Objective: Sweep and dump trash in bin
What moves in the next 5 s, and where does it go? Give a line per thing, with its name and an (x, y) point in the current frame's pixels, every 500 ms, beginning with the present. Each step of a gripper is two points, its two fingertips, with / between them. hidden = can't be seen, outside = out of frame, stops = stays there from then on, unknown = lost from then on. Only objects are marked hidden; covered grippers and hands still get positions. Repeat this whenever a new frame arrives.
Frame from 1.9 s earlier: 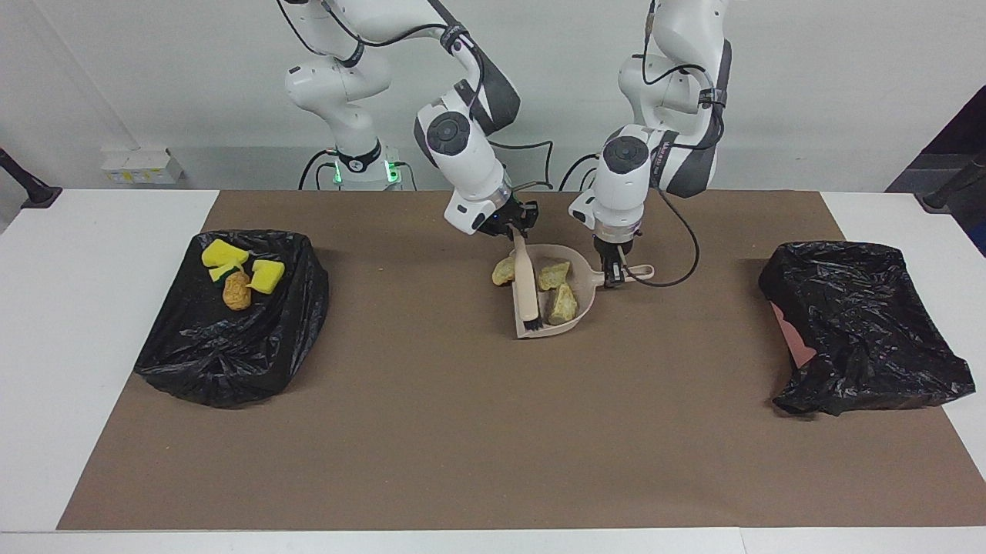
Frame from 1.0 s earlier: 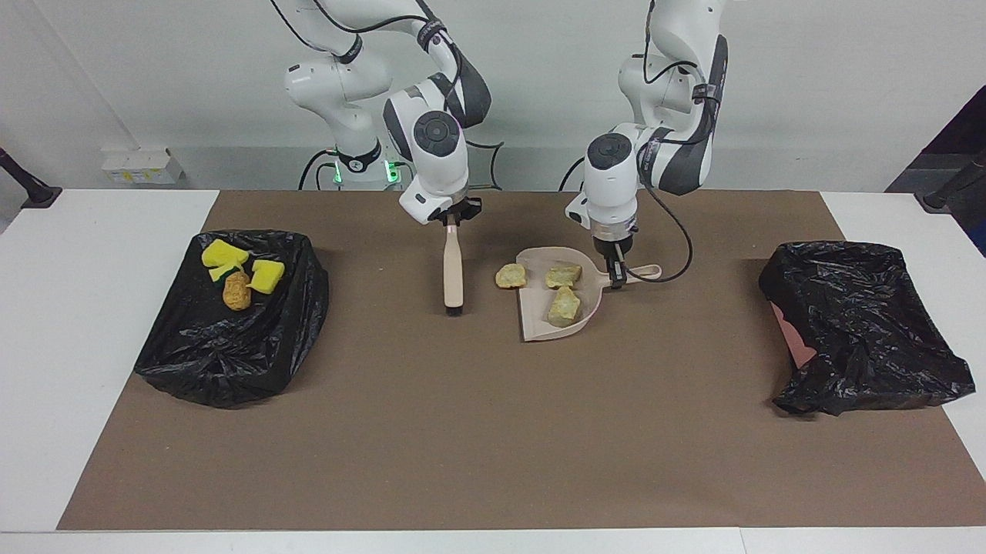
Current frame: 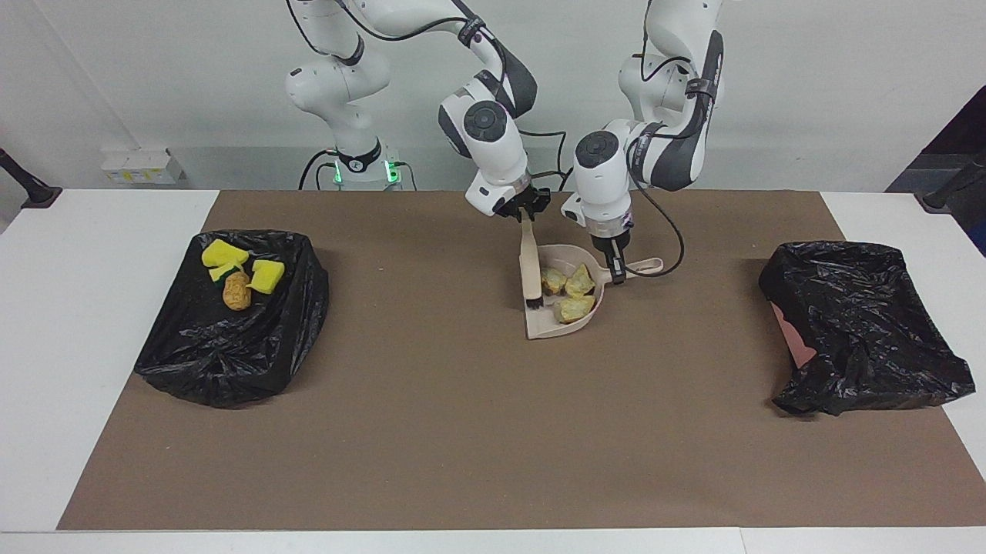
beige hand brush: (530, 259) (507, 246) (517, 216) (519, 220) (519, 227) stops
beige dustpan: (570, 289) (570, 289) (576, 294) (608, 306) (686, 311) (757, 303) (798, 295) (921, 291) (949, 292) (953, 289) (958, 280)
yellowish bread piece: (552, 282) (547, 282) (553, 286) (583, 297) (659, 303) (732, 295) (773, 286) (897, 283) (917, 285) (897, 294) (860, 315)
yellowish bread piece: (578, 282) (578, 282) (584, 286) (616, 296) (695, 297) (763, 286) (800, 278) (936, 274) (960, 274) (918, 279) (850, 288)
yellowish bread wedge: (573, 308) (573, 308) (578, 314) (614, 326) (699, 329) (778, 318) (823, 309) (955, 306) (974, 311) (936, 322) (903, 356)
robot's left gripper: (615, 272)/(618, 283) (615, 274)/(618, 284) (619, 276)/(622, 287) (654, 288)/(659, 299) (746, 283)/(755, 294) (819, 263)/(833, 273) (922, 244)/(939, 254) outside outside outside outside
robot's right gripper: (516, 216)/(526, 215) (510, 183)/(521, 184) (508, 180)/(518, 180) (513, 189)/(522, 189) (510, 201)/(519, 200) (507, 207)/(518, 207) (489, 222)/(527, 222) (436, 254)/(479, 257) (347, 277)/(395, 280) (256, 246)/(307, 251) (230, 189)/(284, 195)

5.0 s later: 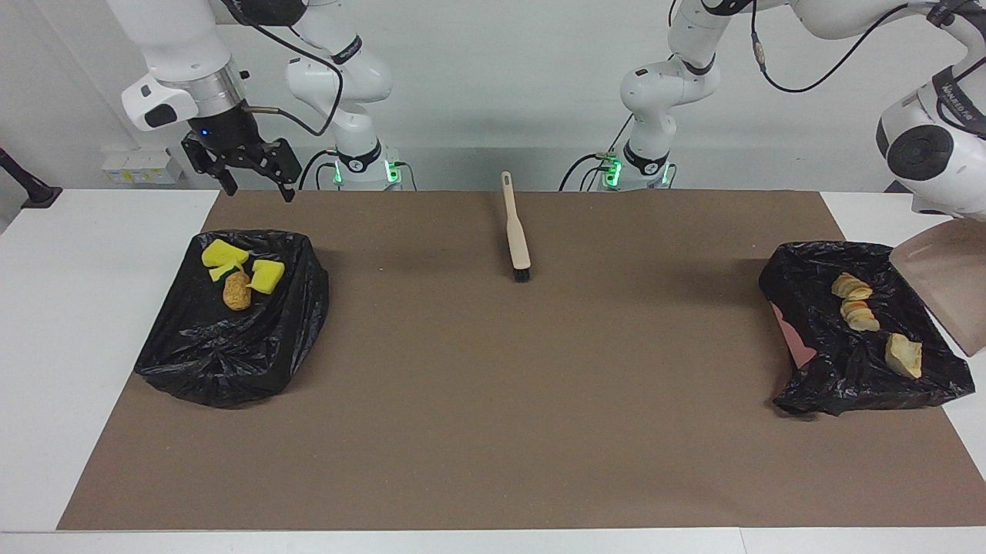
beige dustpan: (958, 280) (954, 278) (918, 306) (873, 321) (791, 332) (647, 346) (591, 357) (555, 371) (539, 381) stops
robot's left gripper: outside outside (984, 248)/outside (895, 279)/(912, 290) (769, 287)/(786, 296) (645, 281)/(661, 286) (559, 306)/(576, 308) (533, 320)/(549, 321) (529, 330)/(544, 331) (526, 333)/(569, 336) (602, 306)/(653, 315)

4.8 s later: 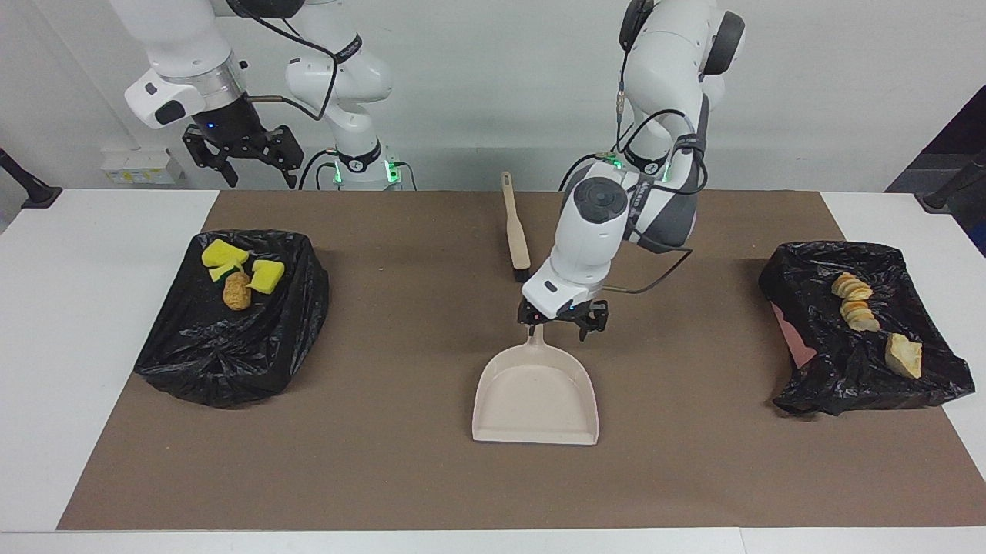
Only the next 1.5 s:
robot's left gripper: (562, 324)/(611, 330) (664, 267)/(720, 277) (734, 209)/(793, 218) (740, 196)/(798, 204)

